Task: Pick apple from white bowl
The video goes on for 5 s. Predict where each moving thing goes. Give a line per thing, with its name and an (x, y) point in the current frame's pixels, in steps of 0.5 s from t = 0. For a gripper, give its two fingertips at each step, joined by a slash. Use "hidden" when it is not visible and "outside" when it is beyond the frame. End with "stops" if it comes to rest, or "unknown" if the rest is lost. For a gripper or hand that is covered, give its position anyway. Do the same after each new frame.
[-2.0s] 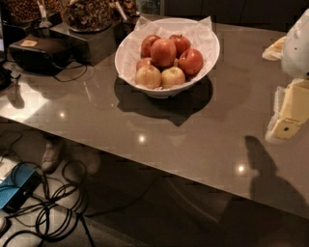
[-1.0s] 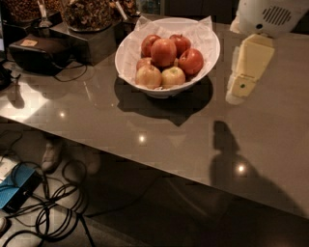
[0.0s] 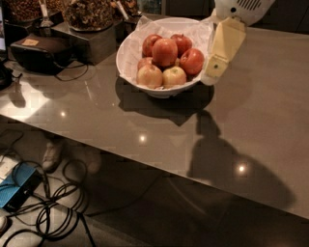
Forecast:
robot gripper: (207, 82)/(208, 21) (191, 67)/(196, 16) (175, 52)/(184, 12) (164, 46)/(182, 9) (162, 44)/(189, 8) (161, 45)/(196, 10) (157, 48)/(192, 17) (151, 50)/(187, 22) (148, 52)/(184, 27) (147, 54)/(181, 33) (147, 55)/(181, 36)

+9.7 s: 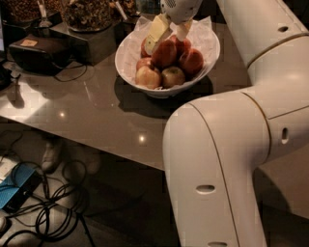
robot gripper: (148, 53)/(181, 39) (146, 52)/(184, 38) (141, 48)/(187, 32) (143, 47)/(191, 31) (144, 48)/(193, 32) (145, 51)/(193, 35) (144, 53)/(191, 39) (147, 55)/(189, 41) (147, 55)/(189, 41) (147, 49)/(189, 36) (147, 42)/(188, 30)

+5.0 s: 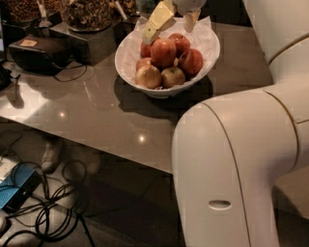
robot gripper: (147, 42)/(188, 30) (145, 42)/(182, 33) (143, 42)/(179, 33) (142, 43)/(178, 33) (143, 46)/(180, 36) (145, 49)/(182, 38) (148, 52)/(183, 43) (149, 56)/(183, 48) (152, 58)/(182, 52) (154, 59)/(179, 55) (154, 59)/(178, 55)

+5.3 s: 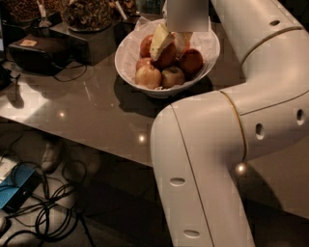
large red apple: (164, 54) (162, 45) (161, 42) (160, 42) (158, 39) (157, 39) (157, 41) (178, 63) (191, 65) stops
robot gripper: (154, 59)/(178, 55) (154, 50)/(176, 44) (154, 46)/(175, 40) (153, 47)/(174, 40) (151, 44)/(170, 38) (151, 40)/(166, 35) (150, 34)/(162, 30) (156, 27)/(159, 26) stops

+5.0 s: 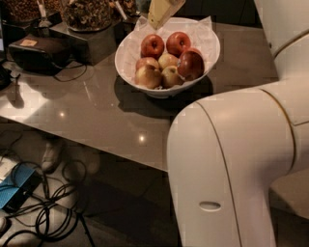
robot gripper: (154, 26)/(157, 26) (145, 27)/(169, 19) (136, 27)/(180, 12) (153, 33)/(200, 22) (159, 39)/(205, 31) (160, 43)/(204, 34) (159, 44)/(197, 30) (160, 47)/(191, 31) (163, 50)/(190, 33) (168, 52)/(192, 35) (175, 55)/(198, 38)

